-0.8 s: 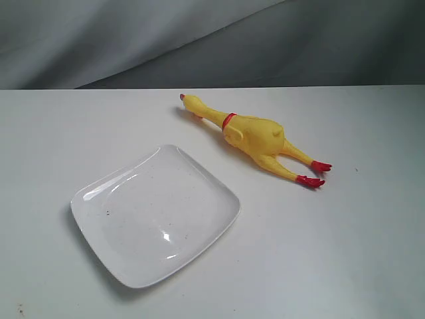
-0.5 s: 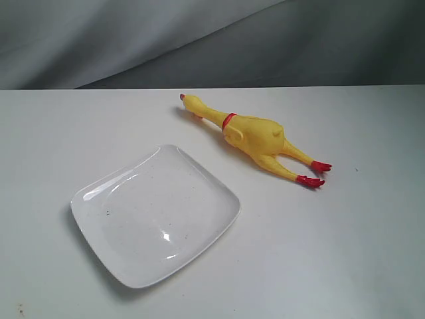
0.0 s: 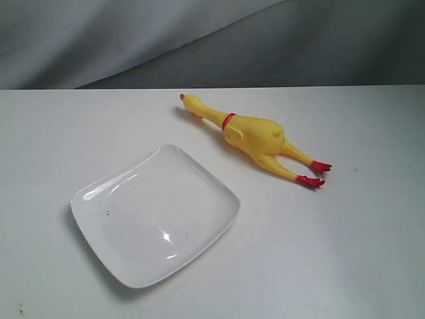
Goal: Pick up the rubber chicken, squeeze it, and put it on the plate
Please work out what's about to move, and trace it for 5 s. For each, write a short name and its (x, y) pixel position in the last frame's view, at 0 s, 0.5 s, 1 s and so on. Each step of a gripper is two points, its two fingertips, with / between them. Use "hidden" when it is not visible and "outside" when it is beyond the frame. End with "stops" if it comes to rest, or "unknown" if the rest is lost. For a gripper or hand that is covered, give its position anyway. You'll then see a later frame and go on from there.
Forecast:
yellow rubber chicken: (255, 138) (255, 138) (255, 138) (255, 138) (255, 138) (243, 120) (224, 90) (185, 101) (165, 117) (168, 111) (172, 122)
right gripper: outside outside (358, 78)/(373, 61) (307, 128)/(321, 107) (267, 162)/(280, 139) (256, 144)/(270, 121) (245, 113)/(260, 92) (207, 119)/(223, 98) (184, 129)/(201, 108) (182, 120)/(199, 100) (184, 130)/(201, 110)

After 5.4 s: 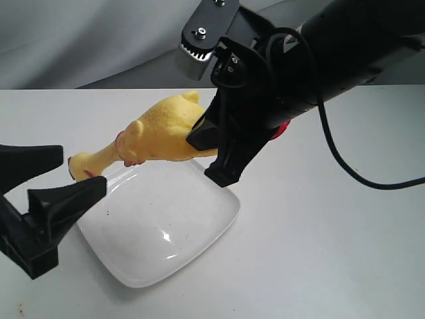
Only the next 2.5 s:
yellow rubber chicken: (174, 133) (172, 134) (170, 136) (171, 139) (172, 143) (174, 147)
left gripper: (63, 154)/(106, 185) (79, 143)/(122, 194) (95, 131)/(138, 204) (112, 131)/(149, 195) (129, 133)/(159, 182) (147, 135)/(168, 169)

